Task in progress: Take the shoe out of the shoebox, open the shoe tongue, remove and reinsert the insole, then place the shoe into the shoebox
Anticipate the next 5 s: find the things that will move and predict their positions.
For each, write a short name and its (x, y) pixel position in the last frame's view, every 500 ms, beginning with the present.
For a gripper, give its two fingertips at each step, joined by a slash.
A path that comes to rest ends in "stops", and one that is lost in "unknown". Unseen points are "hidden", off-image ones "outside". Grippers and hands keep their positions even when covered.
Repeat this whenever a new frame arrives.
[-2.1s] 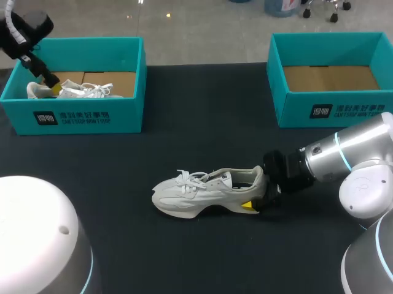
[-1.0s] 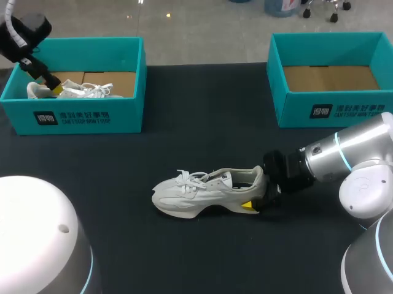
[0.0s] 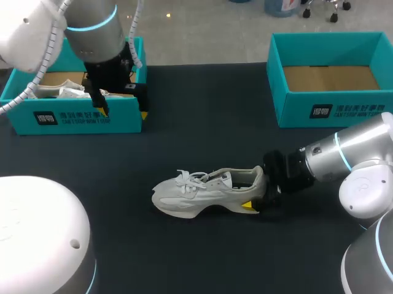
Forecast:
robot's left gripper: (106, 112)/(139, 115) (134, 134)/(168, 139) (140, 135)/(174, 141) (164, 148)/(198, 152) (186, 159)/(219, 166) (202, 166)/(235, 173) (206, 171)/(238, 178) (195, 175)/(226, 180) (192, 176)/(212, 177) (197, 176)/(199, 176) (174, 173)/(175, 173)

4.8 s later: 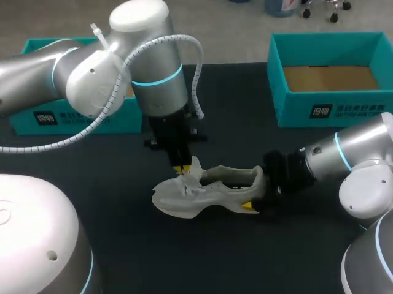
robot's left gripper: (186, 172)/(187, 172) (161, 178)/(162, 177) (158, 189)/(159, 189) (151, 188)/(176, 182) (147, 166)/(179, 167) (150, 145)/(175, 160) (162, 139)/(173, 163) (178, 140)/(178, 153) (191, 150)/(191, 151) (196, 151)/(196, 151) (215, 168)/(215, 169)

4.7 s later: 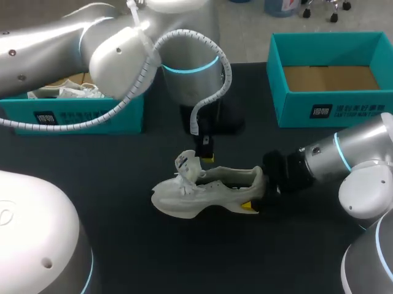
blue insole: (212, 194) (212, 194) (212, 194) (212, 194) (212, 194) (212, 194) (212, 194) (212, 194) (213, 192) (214, 189) (216, 184)
robot's left gripper: (207, 158)/(207, 159) (217, 168)/(217, 168) (224, 172)/(224, 172) (231, 182)/(231, 182) (235, 189)/(235, 190) (232, 196)/(231, 196) (231, 194)/(230, 202) (230, 197)/(230, 202) (228, 196)/(228, 197) (222, 183)/(222, 183) (222, 176)/(222, 176)

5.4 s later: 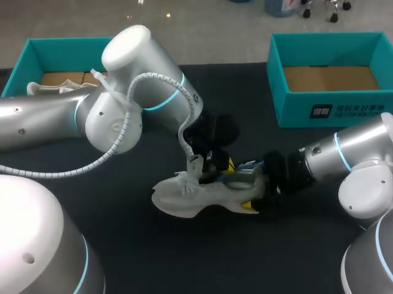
blue insole: (218, 181) (223, 178) (224, 178) (224, 178) (227, 176) (234, 165) (243, 151) (244, 143) (243, 142) (255, 131) (268, 119)
robot's left gripper: (230, 171)/(230, 172) (238, 173)/(238, 174) (235, 169)/(235, 187) (232, 172)/(233, 183) (236, 175)/(236, 177) (238, 161)/(238, 163) (249, 144)/(249, 146) (247, 137)/(247, 139) (247, 137)/(247, 139) (253, 136)/(253, 138) (270, 111)/(270, 113)

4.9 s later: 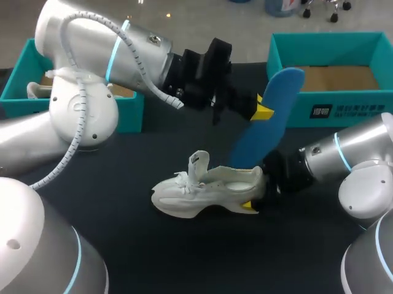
blue insole: (268, 121) (269, 111) (273, 94) (257, 102) (243, 110) (238, 116) stops
robot's left gripper: (268, 115)/(268, 116) (270, 104)/(270, 105) (268, 77)/(268, 78) (250, 83)/(250, 84) (236, 92)/(236, 92) (230, 97)/(229, 97) stops
robot's right gripper: (242, 207)/(242, 184) (242, 207)/(242, 184) (242, 207)/(242, 184) (242, 207)/(242, 184) (242, 207)/(242, 184) (242, 207)/(242, 184) (242, 207)/(242, 184) (242, 207)/(242, 184) (243, 209)/(243, 184) (248, 207)/(247, 181) (252, 199)/(252, 173)

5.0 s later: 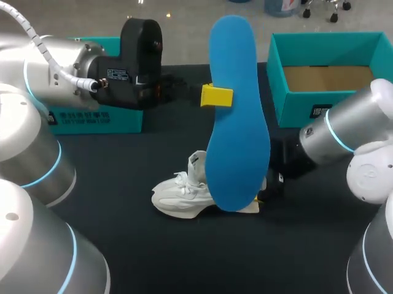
robot's right gripper: (252, 199)/(252, 173) (251, 195)/(252, 167) (251, 191)/(252, 163) (254, 192)/(253, 164) (251, 192)/(250, 164) (252, 192)/(251, 165) (252, 192)/(251, 164) (245, 180)/(242, 152) (233, 176)/(228, 150) (227, 185)/(224, 160) (227, 182)/(226, 174)

